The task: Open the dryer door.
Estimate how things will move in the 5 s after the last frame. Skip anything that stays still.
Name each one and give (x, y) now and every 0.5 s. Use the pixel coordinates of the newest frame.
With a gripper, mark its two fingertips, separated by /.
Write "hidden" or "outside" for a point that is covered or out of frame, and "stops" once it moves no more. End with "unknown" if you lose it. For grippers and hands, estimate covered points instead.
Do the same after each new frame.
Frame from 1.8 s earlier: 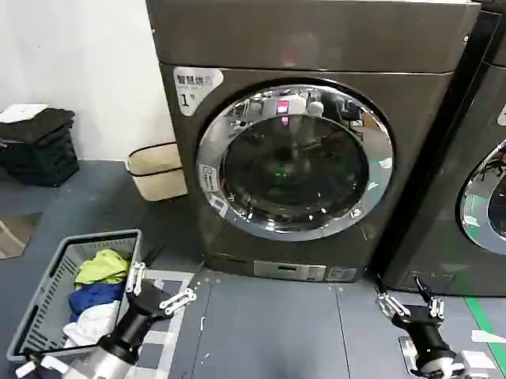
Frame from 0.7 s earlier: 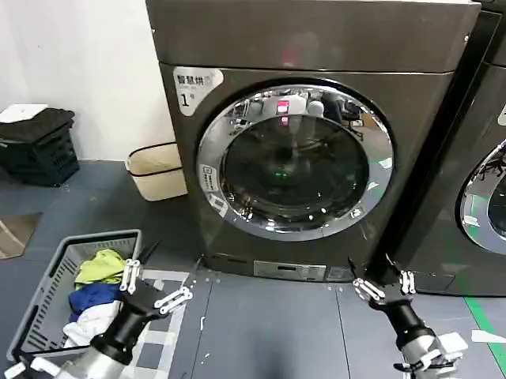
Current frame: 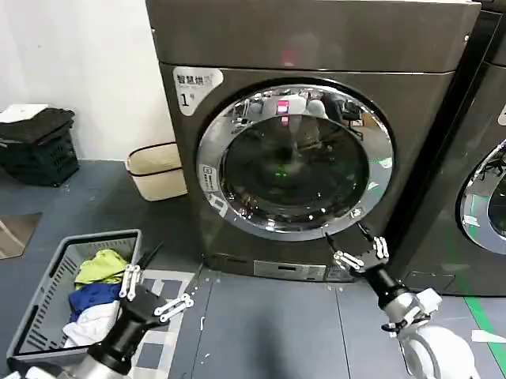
right gripper: (325, 232)/(358, 223) (310, 225)/(338, 211) (294, 217)/(319, 199) (278, 208)/(303, 190) (263, 203)/(287, 182) (247, 197)/(271, 175) (235, 193)/(259, 173) (225, 192)/(248, 173) (214, 192)/(237, 173) (204, 192)/(226, 173) (194, 195)/(217, 174)

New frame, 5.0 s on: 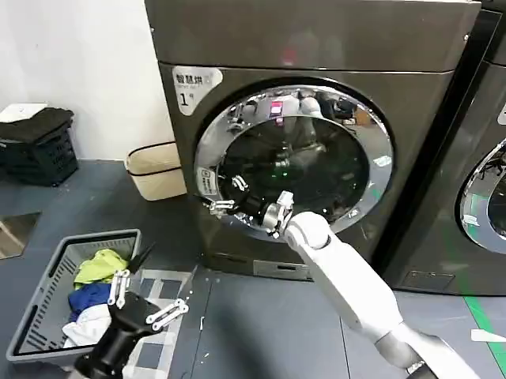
round dryer door with chrome rim: (293, 163) (293, 168) (295, 182) (297, 198) (307, 212) (317, 224) (329, 235) (334, 240) (341, 245) (357, 252) (382, 260)
left gripper: (156, 242)/(197, 265) (152, 243)/(194, 265) (152, 237)/(192, 253) (161, 216)/(192, 242) (179, 208)/(204, 240) (203, 207)/(222, 244) (237, 215)/(246, 259) (269, 223)/(274, 269) (295, 228)/(299, 274) (315, 228)/(320, 278) (340, 230)/(346, 281)
right gripper: (194, 195)/(217, 174) (196, 210)/(216, 183) (215, 249)/(225, 212) (240, 285)/(238, 240) (263, 309)/(255, 252) (291, 323)/(282, 260) (328, 321)/(323, 264) (383, 288)/(401, 255) outside outside outside

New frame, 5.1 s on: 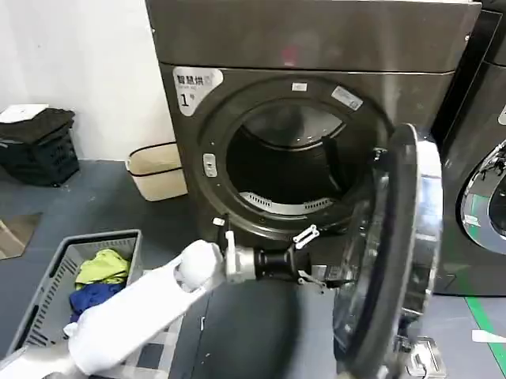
round dryer door with chrome rim: (389, 261) (421, 261) (452, 260) (480, 249) (485, 233) (483, 223) stops
left gripper: (346, 231)/(353, 281) (373, 226)/(385, 275) (399, 221)/(416, 268) (416, 213)/(430, 257) (423, 205)/(441, 244) (420, 201)/(448, 231) (396, 213)/(426, 239) (332, 227)/(354, 254) (258, 235)/(272, 267) (195, 235)/(197, 267) (149, 233)/(137, 258)

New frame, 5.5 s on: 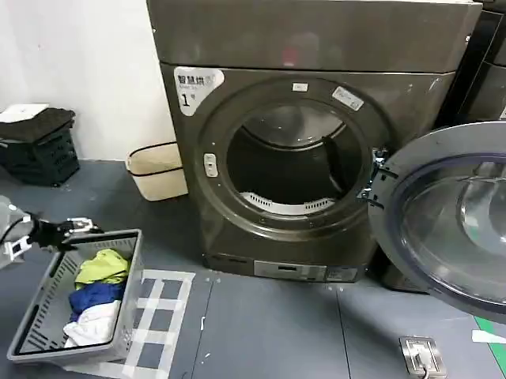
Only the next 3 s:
left gripper: (104, 231)/(77, 249) (108, 216)/(81, 230) (119, 202)/(90, 215) (97, 231)/(65, 243) (88, 269)/(55, 282) (87, 279)/(55, 293) (87, 289)/(55, 303)

